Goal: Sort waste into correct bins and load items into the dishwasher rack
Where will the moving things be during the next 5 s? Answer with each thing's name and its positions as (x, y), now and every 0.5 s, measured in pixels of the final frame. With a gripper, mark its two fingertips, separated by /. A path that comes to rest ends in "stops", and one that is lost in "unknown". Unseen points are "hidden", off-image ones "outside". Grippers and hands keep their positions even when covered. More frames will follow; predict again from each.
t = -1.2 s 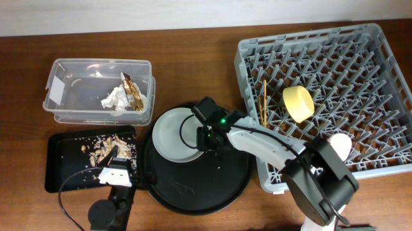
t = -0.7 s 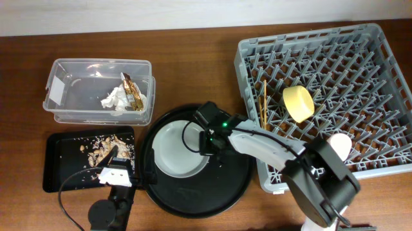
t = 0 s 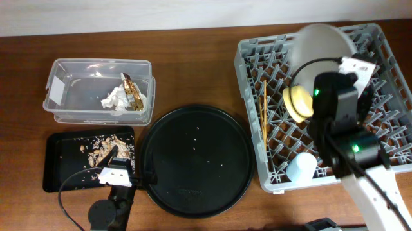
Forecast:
grey plate: (323, 58) (321, 69) (333, 78) (336, 76) (334, 72) (335, 72) (333, 71) (321, 72) (299, 80) (285, 88) (282, 92)
robot's right gripper: (356, 79)/(356, 79) (348, 78)/(348, 78) (306, 75)/(324, 72) (312, 74)/(342, 74) (340, 88)/(360, 102) (339, 87)/(350, 98) (342, 96)/(343, 98) (356, 83)/(356, 83) (332, 80)/(332, 80) (309, 86)/(322, 84) (278, 105)/(319, 99)

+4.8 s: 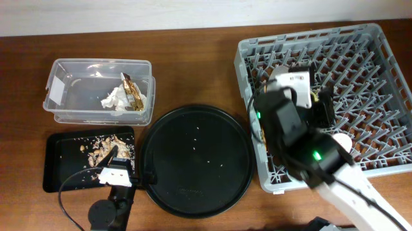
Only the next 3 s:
robot's right gripper: (307, 89)/(330, 88) (251, 150)/(292, 125) (265, 142)/(307, 121) (289, 155)/(325, 143) (272, 149)/(303, 135) stops

